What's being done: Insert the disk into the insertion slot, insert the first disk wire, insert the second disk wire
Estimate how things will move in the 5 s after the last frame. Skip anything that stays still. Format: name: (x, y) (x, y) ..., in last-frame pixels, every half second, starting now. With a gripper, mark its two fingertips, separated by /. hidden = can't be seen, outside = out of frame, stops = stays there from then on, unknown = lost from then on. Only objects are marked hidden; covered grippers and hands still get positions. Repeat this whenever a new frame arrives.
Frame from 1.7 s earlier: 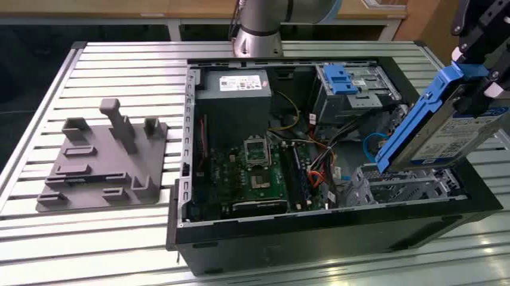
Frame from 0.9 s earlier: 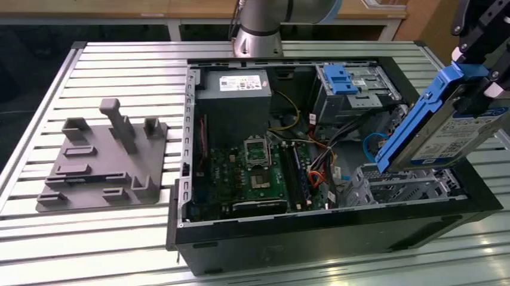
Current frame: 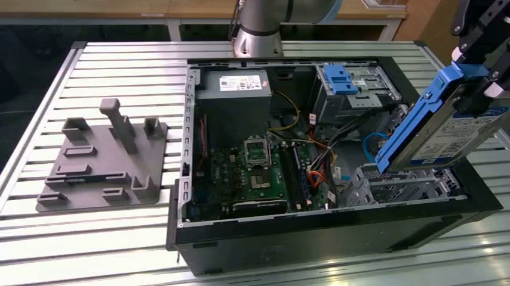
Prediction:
hard disk in blue caddy: (449, 122) (448, 120) (445, 117) (441, 111) (441, 111) (443, 111) (445, 111) (446, 112) stops
gripper: (443, 88)/(459, 107) (443, 87)/(459, 106) (440, 84)/(455, 103) (437, 79)/(451, 99) (437, 79)/(451, 98) (437, 79)/(451, 98) (441, 79)/(455, 98) (442, 80)/(456, 100) (442, 82)/(456, 101) stops

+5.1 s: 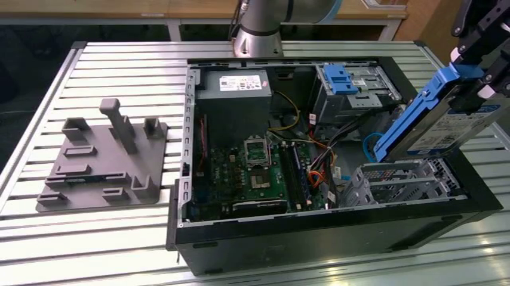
hard disk in blue caddy: (445, 116) (444, 118) (443, 119) (442, 121) (440, 122) (439, 123) (438, 125) (437, 126) (435, 128) (433, 130) (431, 132)
gripper: (441, 86)/(455, 105) (440, 88)/(453, 107) (439, 90)/(452, 109) (438, 92)/(451, 111) (437, 93)/(450, 112) (435, 95)/(448, 114) (434, 97)/(447, 116) (432, 99)/(445, 118) (430, 102)/(443, 120) (429, 104)/(441, 123) (427, 106)/(439, 125)

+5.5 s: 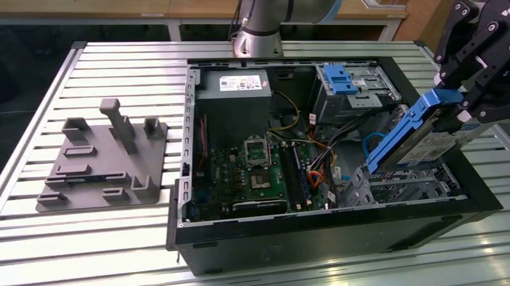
hard disk in blue caddy: (430, 133) (429, 134) (429, 135) (428, 137) (428, 138) (427, 139) (426, 141) (425, 143) (423, 145) (422, 147) (415, 154)
gripper: (426, 108)/(438, 126) (425, 109)/(437, 128) (424, 110)/(436, 129) (424, 111)/(436, 130) (424, 113)/(436, 132) (424, 114)/(436, 133) (423, 116)/(434, 135) (421, 118)/(433, 137) (420, 121)/(431, 140) (418, 124)/(429, 143) (416, 127)/(427, 145)

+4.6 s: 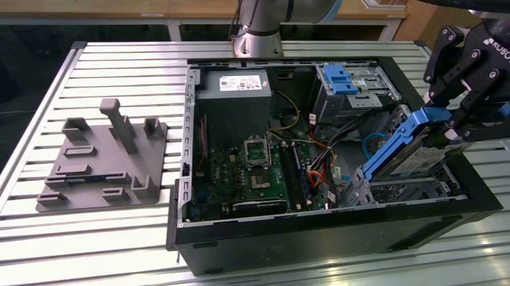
hard disk in blue caddy: (422, 147) (413, 156) (404, 166) (396, 175) (387, 184) (384, 189) (381, 194) (379, 198) stops
gripper: (417, 124)/(428, 143) (416, 128)/(426, 146) (413, 131)/(423, 150) (410, 136)/(420, 154) (407, 133)/(422, 159) (407, 130)/(424, 161) (407, 130)/(424, 161) (407, 130)/(424, 161) (407, 130)/(424, 161) (408, 134)/(427, 165) (412, 136)/(431, 167)

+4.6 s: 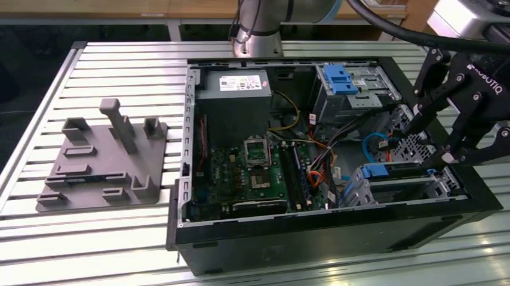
gripper: (409, 135)/(428, 166) (413, 136)/(431, 167) (415, 137)/(431, 167) (411, 132)/(427, 161) (405, 125)/(421, 152) (401, 121)/(417, 145) (396, 114)/(410, 135) (389, 104)/(402, 124) (396, 103)/(410, 122) (400, 104)/(415, 122) (401, 105)/(416, 121)

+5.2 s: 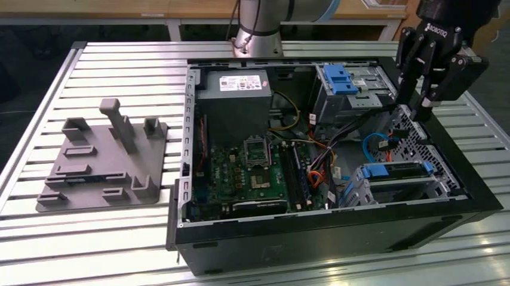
gripper: (399, 104)/(414, 120) (396, 107)/(411, 123) (399, 110)/(414, 126) (403, 115)/(420, 129) (403, 116)/(421, 130) (402, 118)/(420, 132) (400, 122)/(417, 136) (401, 124)/(418, 138) (401, 128)/(415, 140) (399, 128)/(410, 137) (397, 128)/(407, 138)

